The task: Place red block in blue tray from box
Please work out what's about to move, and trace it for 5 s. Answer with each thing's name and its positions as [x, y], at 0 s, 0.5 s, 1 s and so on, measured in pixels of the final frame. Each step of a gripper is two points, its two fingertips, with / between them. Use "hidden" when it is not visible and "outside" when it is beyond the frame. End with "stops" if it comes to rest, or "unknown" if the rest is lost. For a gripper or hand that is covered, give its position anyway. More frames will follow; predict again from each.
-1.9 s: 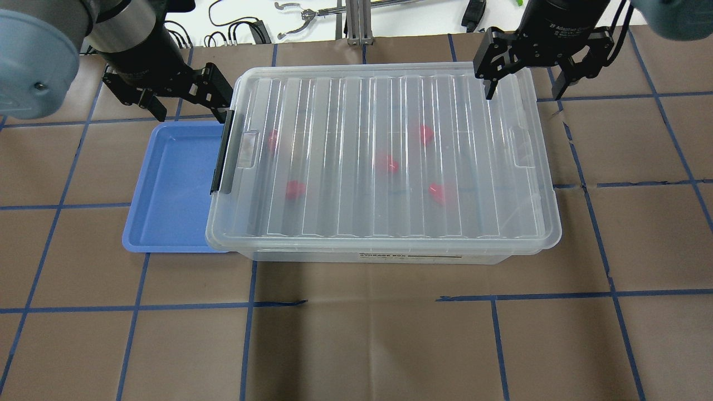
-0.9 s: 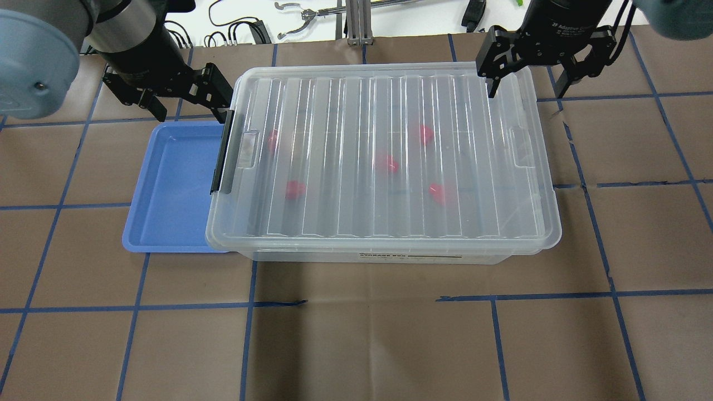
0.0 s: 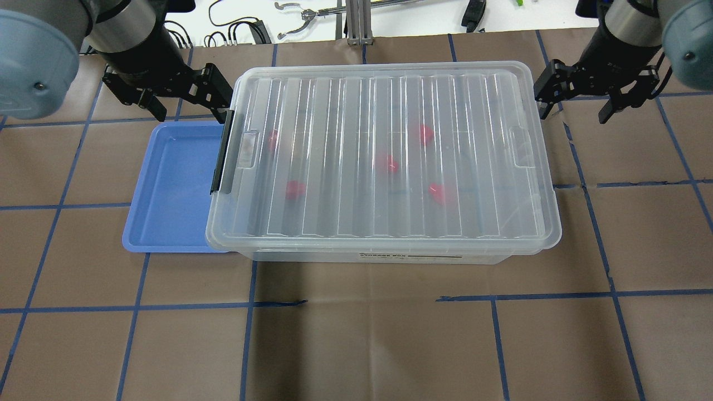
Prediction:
clear plastic box lid: [384, 154] [384, 154] [384, 154] [396, 153] [409, 152] [436, 151] [459, 151] [483, 152] [503, 153] [509, 153] [509, 153]
robot's left gripper: [167, 117]/[222, 119] [167, 117]/[222, 119] [167, 117]/[222, 119] [167, 117]/[222, 119] [167, 117]/[222, 119] [168, 119]/[223, 121] [176, 119]/[225, 132] [183, 116]/[219, 143] [201, 115]/[217, 155] [222, 114]/[218, 157] [255, 124]/[248, 163]
robot's right gripper: [544, 115]/[599, 119] [534, 142]/[584, 145] [536, 160]/[586, 160] [540, 164]/[588, 160] [560, 158]/[608, 152] [589, 156]/[638, 151] [612, 157]/[661, 153] [636, 157]/[687, 154] [660, 159]/[712, 158] [672, 148]/outside [635, 106]/[695, 106]

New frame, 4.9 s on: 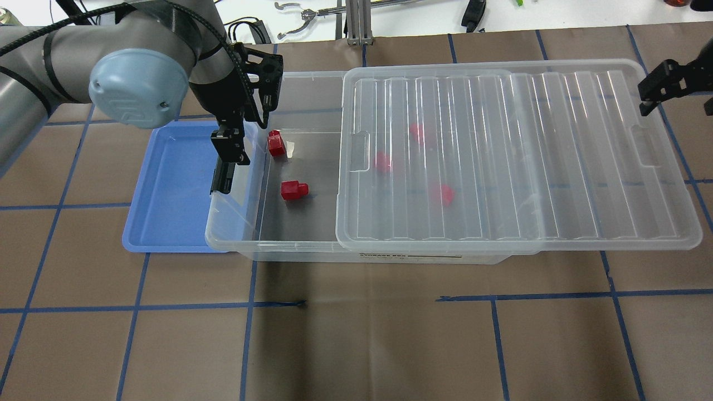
red block: [294, 190] [294, 190] [294, 190] [294, 190] [294, 187] [285, 162] [260, 139] [225, 121] [164, 120] [164, 141] [186, 172]
robot's left gripper: [251, 122]/[243, 162] [275, 142]/[269, 177] [284, 164]/[279, 199] [290, 175]/[286, 207] [290, 183]/[289, 196] [282, 158]/[280, 172] [264, 126]/[261, 141] [219, 115]/[215, 130] [157, 114]/[151, 129] [161, 136]/[156, 150] [184, 168]/[180, 181]
robot's right gripper: [645, 112]/[705, 112] [560, 88]/[622, 88] [502, 94]/[564, 94] [488, 100]/[548, 100] [488, 105]/[549, 105] [488, 106]/[549, 106] [489, 108]/[549, 108] [528, 98]/[588, 100] [612, 94]/[673, 97] [689, 109]/outside [705, 131]/outside

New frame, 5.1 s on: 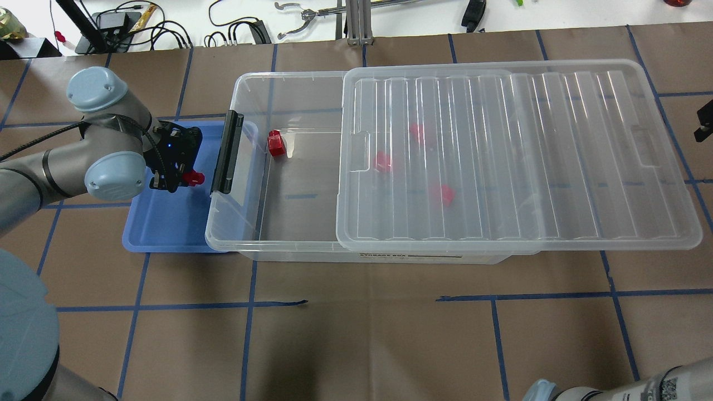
clear plastic box lid: [509, 153] [509, 153] [495, 154] [477, 155] [456, 154] [434, 154] [419, 154] [403, 155] [393, 155] [384, 155] [384, 155]
robot's left gripper: [187, 170]/[183, 183] [187, 162]/[180, 182] [163, 123]/[151, 161] [127, 92]/[109, 134] [147, 85]/[141, 127] [166, 93]/[194, 127] [153, 96]/[205, 108] [146, 100]/[203, 104] [137, 119]/[196, 123] [152, 123]/[208, 125] [162, 126]/[217, 126]
robot's right gripper: [702, 136]/outside [682, 149]/outside [664, 151]/outside [642, 157]/[691, 159] [623, 156]/[671, 156] [600, 154]/[648, 152] [583, 154]/[629, 151] [567, 154]/[611, 153] [548, 156]/[592, 153] [563, 131]/[612, 128] [546, 104]/[601, 103]

